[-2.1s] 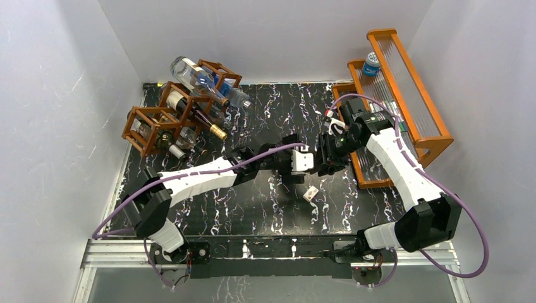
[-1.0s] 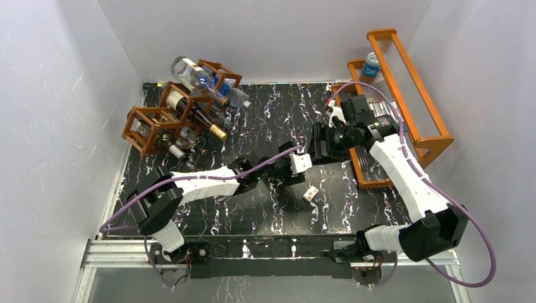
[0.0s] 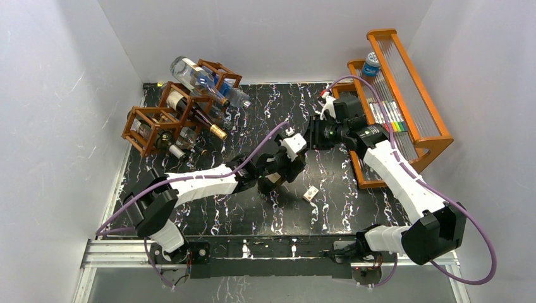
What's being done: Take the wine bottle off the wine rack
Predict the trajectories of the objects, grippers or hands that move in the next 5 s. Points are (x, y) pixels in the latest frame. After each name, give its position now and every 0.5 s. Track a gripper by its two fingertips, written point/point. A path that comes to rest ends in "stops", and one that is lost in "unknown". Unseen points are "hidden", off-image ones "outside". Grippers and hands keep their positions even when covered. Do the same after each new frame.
dark green wine bottle with white label: (284, 167) (298, 143) (311, 114) (313, 104) (308, 100) stops
robot's left gripper: (291, 152)/(304, 168) (272, 141)/(292, 160) (228, 134)/(253, 141) (219, 135)/(245, 139) (211, 135)/(238, 139) (207, 139)/(234, 141) (188, 137)/(216, 137) (176, 130)/(206, 127) (171, 138)/(201, 133) (174, 145)/(203, 140) (172, 146)/(201, 141)
robot's right gripper: (299, 145)/(305, 145) (309, 122)/(318, 122) (323, 91)/(331, 92) (316, 85)/(324, 85) (302, 88)/(320, 86) (297, 93)/(319, 91) (285, 108)/(306, 106) (228, 138)/(245, 136) (220, 101)/(237, 96) (218, 102)/(231, 97) (210, 103)/(220, 99)

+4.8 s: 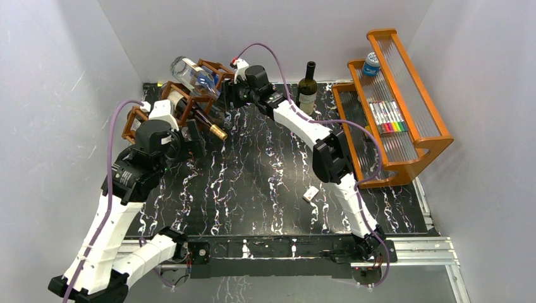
large clear glass bottle: (197, 80) (197, 80) (197, 80) (198, 81) (203, 83) (205, 86) (211, 96) (235, 120) (276, 152) (301, 180) (301, 163)
robot's left gripper: (174, 145)/(203, 141) (171, 146)/(200, 142) (170, 147)/(199, 142) (172, 147)/(201, 142) (174, 144)/(202, 139) (175, 143)/(204, 137) (176, 142)/(205, 137) (182, 137)/(210, 133) (220, 126)/(242, 131) (266, 147)/(280, 166) (271, 147)/(286, 167)
robot's right gripper: (216, 104)/(229, 99) (209, 102)/(218, 99) (209, 100)/(215, 98) (207, 96)/(212, 99) (213, 97)/(217, 101) (217, 100)/(221, 105) (219, 105)/(223, 110) (237, 122)/(240, 127) (283, 142)/(289, 147) (309, 163)/(320, 164) (307, 164)/(317, 162)

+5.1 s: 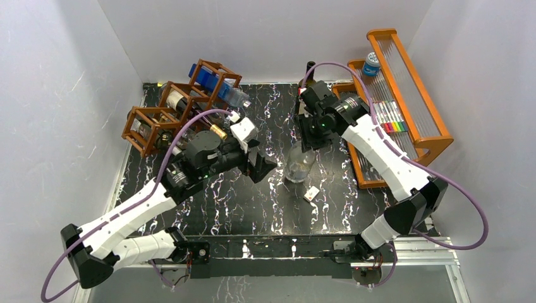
large clear glass bottle: (301, 158) (304, 140) stops
blue square bottle: (219, 85) (219, 85) (219, 85) (219, 85) (219, 85) (219, 85) (219, 85) (224, 92) (231, 107) stops
dark wine bottle with gold cap: (193, 113) (193, 113) (193, 113) (193, 113) (193, 113) (193, 113) (193, 113) (195, 117) (195, 124) stops
robot's left gripper: (260, 143)/(277, 164) (230, 142)/(256, 154) (225, 143)/(251, 153) (232, 144)/(258, 154) (201, 131)/(228, 130) (181, 105)/(205, 99) (181, 96)/(195, 94) (182, 102)/(191, 101) (173, 115)/(199, 113) (186, 131)/(211, 128) (197, 139)/(219, 137)
robot's right gripper: (304, 150)/(314, 148) (310, 117)/(312, 117) (300, 119)/(320, 116) (298, 121)/(322, 116) (276, 117)/(298, 109) (252, 136)/(272, 125) (251, 146)/(271, 134) (245, 149)/(264, 137) (236, 128)/(259, 125) (233, 117)/(254, 116) (231, 116)/(250, 117)

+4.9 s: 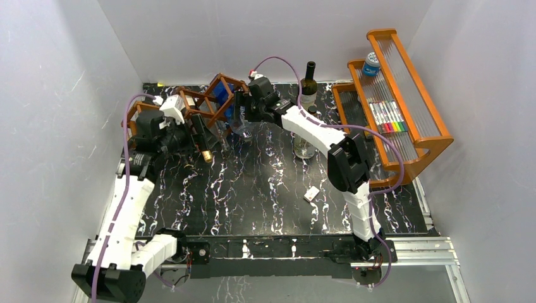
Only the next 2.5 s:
blue square bottle: (231, 110) (231, 110) (232, 112) (235, 116) (241, 125) (249, 130)
robot's left gripper: (195, 141)/(217, 138) (199, 140)/(220, 138) (199, 139)/(220, 137) (200, 139)/(221, 137) (203, 140)/(224, 138) (209, 137)/(228, 135)
robot's right gripper: (233, 117)/(254, 117) (229, 118)/(247, 119) (229, 121)/(243, 123) (235, 131)/(249, 133) (241, 138)/(257, 138) (250, 143)/(266, 143)

